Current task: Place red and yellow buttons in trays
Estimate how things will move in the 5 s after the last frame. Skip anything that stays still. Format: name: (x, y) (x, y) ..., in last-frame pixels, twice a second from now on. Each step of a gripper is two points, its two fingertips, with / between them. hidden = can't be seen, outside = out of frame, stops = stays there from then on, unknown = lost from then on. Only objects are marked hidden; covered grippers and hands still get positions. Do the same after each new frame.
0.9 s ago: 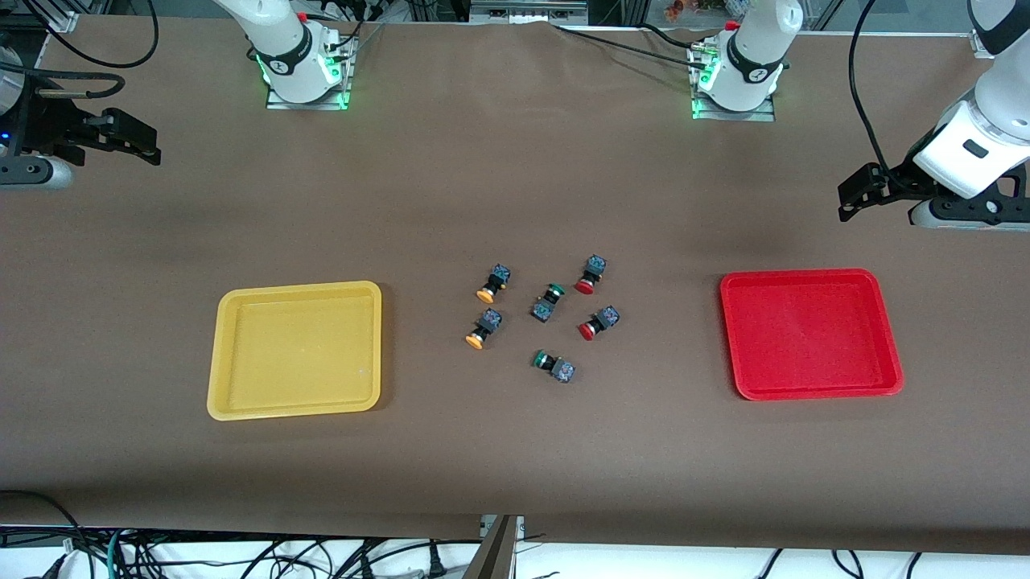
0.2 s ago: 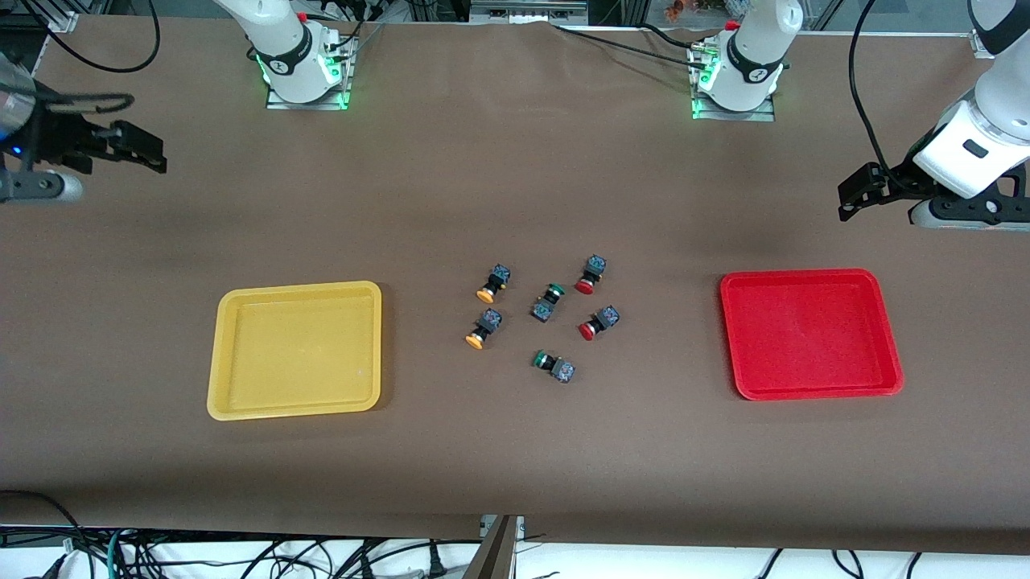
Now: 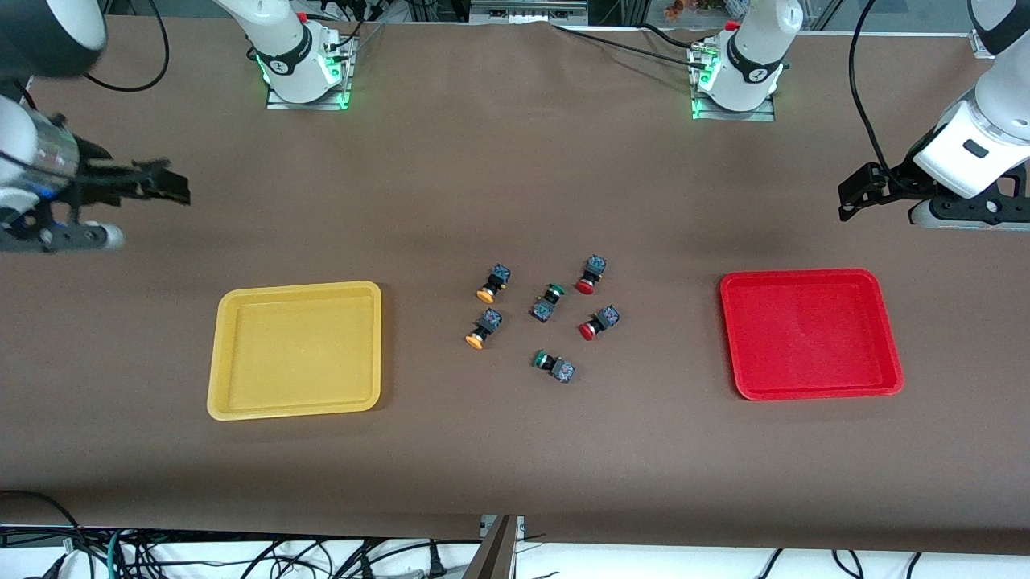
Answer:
yellow button: (492, 283) (492, 283) (492, 283) (492, 283) (492, 283) (462, 292) (404, 308) (334, 326) stops
red button: (599, 323) (599, 323) (599, 323) (599, 323) (599, 323) (603, 324) (610, 326) hidden hidden hidden (781, 328)
robot's left gripper: (843, 215)/(906, 217) (816, 212)/(877, 217) (683, 248)/(732, 265) (617, 284)/(653, 313) (598, 305)/(629, 336) (586, 303)/(615, 333) (596, 313)/(611, 328) (696, 306)/(709, 321) (785, 314)/(798, 328) (766, 308)/(796, 341) (674, 274)/(713, 297)
robot's right gripper: (120, 198)/(184, 197) (253, 276)/(307, 279) (382, 290)/(426, 307) (448, 285)/(484, 307) (470, 272)/(504, 292) (479, 275)/(501, 287) (430, 304)/(448, 311) (312, 328)/(332, 330) (325, 326)/(348, 328) (376, 313)/(418, 325) (453, 313)/(489, 335)

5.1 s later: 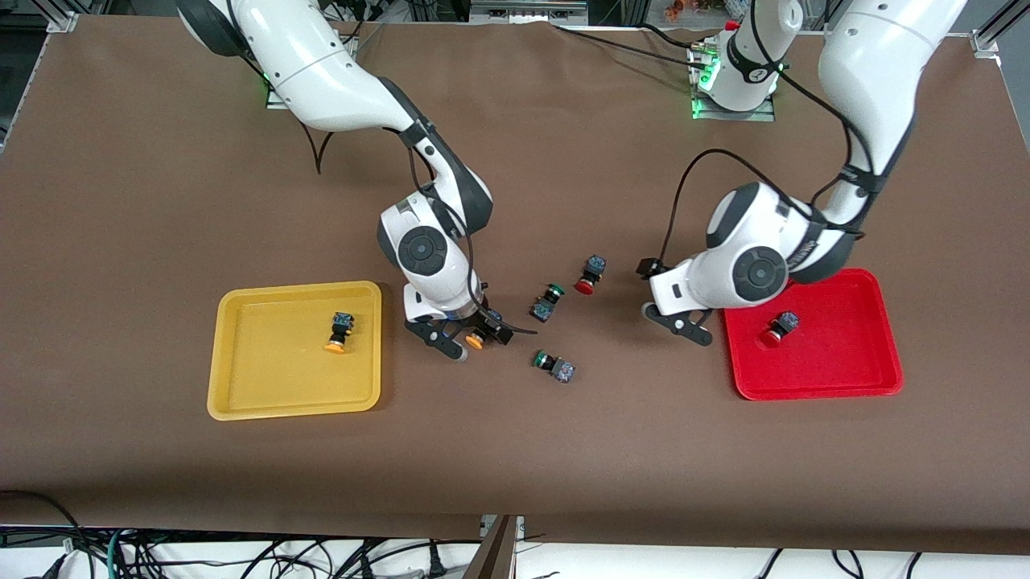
yellow button: (483, 328) (486, 333) (393, 332) (296, 330) (261, 333) stops
red button: (591, 273) (591, 273) (593, 276) (596, 279) hidden hidden hidden hidden (816, 331) stops
robot's left gripper: (646, 275)/(685, 295) (582, 258)/(620, 269) (579, 262)/(617, 277) (587, 268)/(610, 277) (640, 274)/(659, 281) (754, 287)/(772, 299) (817, 319)/(833, 332) (808, 318)/(840, 349) (808, 264)/(855, 295) (839, 239)/(901, 265) (853, 218)/(917, 224)
robot's right gripper: (463, 315)/(497, 337) (474, 325)/(490, 334) (372, 336)/(391, 339) (267, 331)/(286, 330) (242, 331)/(266, 330) (200, 317)/(248, 312) (121, 249)/(182, 240) (63, 166)/(134, 157) (71, 155)/(142, 147) (77, 156)/(149, 150) (79, 158)/(151, 152)

